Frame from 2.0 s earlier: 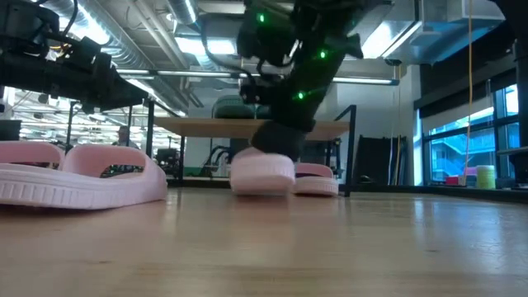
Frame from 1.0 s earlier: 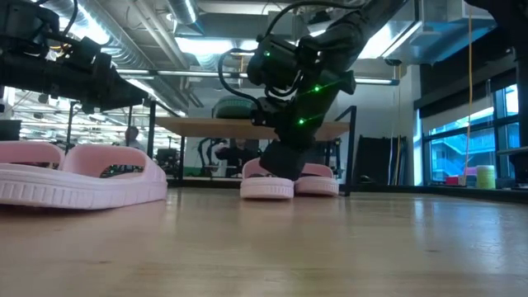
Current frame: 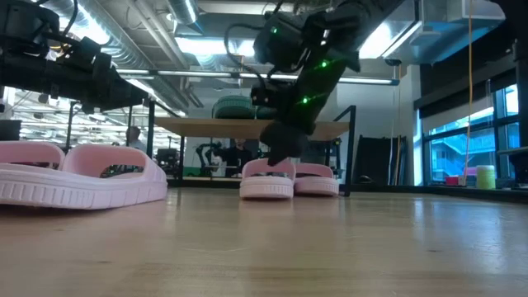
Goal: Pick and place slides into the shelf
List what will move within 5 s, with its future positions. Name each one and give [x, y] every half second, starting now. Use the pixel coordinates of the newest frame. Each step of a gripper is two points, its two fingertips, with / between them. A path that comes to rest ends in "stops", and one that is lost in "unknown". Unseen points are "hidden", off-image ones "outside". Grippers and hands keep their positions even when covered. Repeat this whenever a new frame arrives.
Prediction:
robot's left gripper: [142, 102]/[147, 97] [142, 103]/[147, 98] [142, 104]/[147, 98] [142, 104]/[147, 99] [142, 104]/[147, 98] [142, 104]/[147, 98] [142, 103]/[147, 99] [143, 104]/[148, 100] [148, 65]/[140, 55] [136, 28]/[127, 19] [144, 49]/[134, 45]
robot's right gripper: [270, 164]/[277, 154] [267, 152]/[270, 152] [273, 174]/[270, 180] [265, 179]/[262, 185] [260, 188]/[262, 187] [261, 185]/[266, 183] [256, 172]/[260, 171] [243, 105]/[244, 108] [250, 108]/[250, 111] [270, 126]/[271, 124] [270, 127]/[272, 124]

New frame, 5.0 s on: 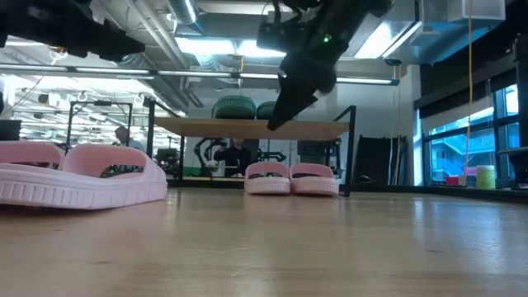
pink slide sandal: [82, 179] [82, 179] [82, 179] [82, 179] [82, 179] [82, 179] [83, 179] [83, 179] [117, 178] [162, 175] [207, 173]
robot's left gripper: [144, 49]/[134, 45] [154, 35]/[145, 31] [156, 21]/[141, 13] [159, 59]/[140, 59] [139, 114]/[117, 119] [128, 149]/[102, 159] [133, 144]/[111, 156] [136, 163]/[117, 177] [137, 167]/[137, 168] [199, 143]/[199, 143] [214, 166]/[214, 166]
robot's right gripper: [270, 127]/[272, 124] [291, 136]/[293, 132] [311, 76]/[313, 79] [311, 80]/[312, 84] [312, 83]/[312, 84] [314, 85]/[313, 86] [314, 86]/[314, 87] [315, 87]/[315, 88] [316, 88]/[315, 89] [318, 90]/[317, 91] [325, 99]/[323, 99]

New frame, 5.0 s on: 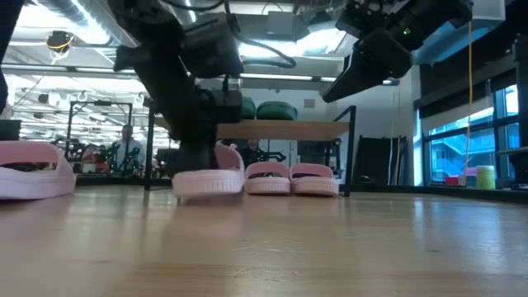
robot's left gripper: [216, 167]/[216, 167] [216, 169]/[216, 172] [218, 167]/[217, 175] [218, 165]/[217, 177] [227, 161]/[225, 172] [220, 165]/[218, 176] [222, 153]/[219, 164] [214, 108]/[211, 108] [185, 26]/[167, 3] [177, 65]/[152, 39] [210, 142]/[194, 126]
robot's right gripper: [325, 99]/[323, 99] [325, 100]/[324, 100] [326, 100]/[324, 100] [326, 100]/[324, 100] [326, 101]/[324, 100] [327, 102]/[325, 102] [327, 102]/[325, 102] [330, 103]/[328, 104] [318, 68]/[313, 76] [313, 72]/[310, 80] [316, 78]/[313, 85]

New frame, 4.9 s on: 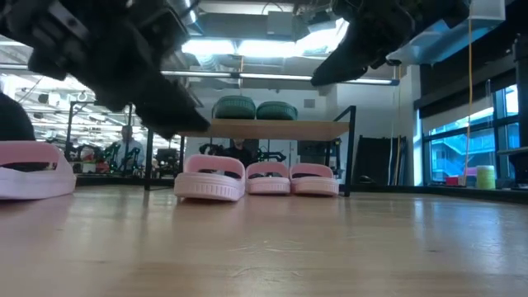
robot's left gripper: [202, 125]/[184, 107] [209, 183]/[204, 182] [208, 190]/[205, 194] [217, 188]/[217, 194] [222, 185]/[224, 191] [224, 185]/[224, 190] [192, 122]/[185, 119] [119, 124]/[112, 123] [79, 115]/[70, 117] [20, 109]/[9, 119] [19, 128]/[8, 139]
robot's right gripper: [314, 75]/[311, 82] [323, 86]/[319, 93] [323, 86]/[319, 93] [323, 86]/[319, 93] [322, 86]/[319, 92] [322, 86]/[319, 92] [323, 86]/[319, 93] [319, 86]/[317, 91] [315, 86]/[314, 90] [314, 91]/[314, 94] [314, 91]/[314, 94]

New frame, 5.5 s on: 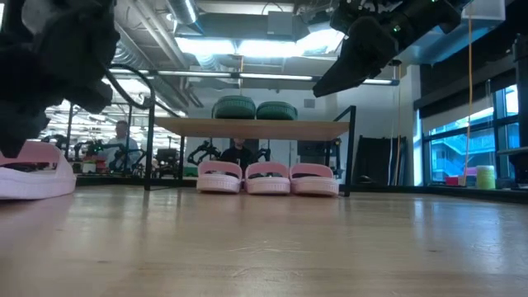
pink slide sandal: [33, 171] [35, 172] [71, 154] [107, 135] [144, 134] [149, 144] [144, 147] [151, 156] [157, 165] [161, 171] [164, 173]
robot's left gripper: [21, 140]/[11, 154] [23, 142]/[15, 156] [28, 146]/[25, 152] [84, 134]/[84, 134] [170, 127]/[170, 127] [166, 133]/[166, 133] [150, 139]/[150, 139] [159, 155]/[159, 155] [169, 155]/[169, 155] [178, 156]/[178, 157] [178, 159]/[178, 161]
robot's right gripper: [314, 90]/[314, 94] [314, 90]/[314, 94] [314, 90]/[314, 94] [314, 91]/[314, 95] [315, 92]/[315, 95] [321, 99]/[320, 102] stops

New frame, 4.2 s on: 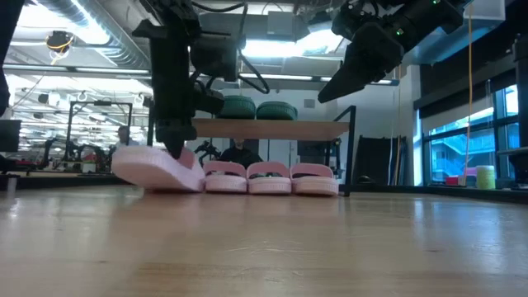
pink slide sandal: [159, 169] [162, 172] [166, 174] stops
robot's left gripper: [178, 156]/[178, 157] [179, 156]/[180, 158] [176, 158]/[177, 163] [172, 161]/[172, 168] [168, 159]/[167, 166] [168, 143]/[165, 148] [195, 86]/[189, 74] [193, 147]/[184, 142] [184, 183]/[179, 186] [161, 194]/[155, 200] [174, 191]/[170, 197]
robot's right gripper: [319, 97]/[319, 100] [319, 97]/[319, 100] [319, 97]/[319, 100] [319, 97]/[319, 100] [319, 97]/[319, 101] [321, 99]/[320, 103] [329, 108]/[328, 110] stops

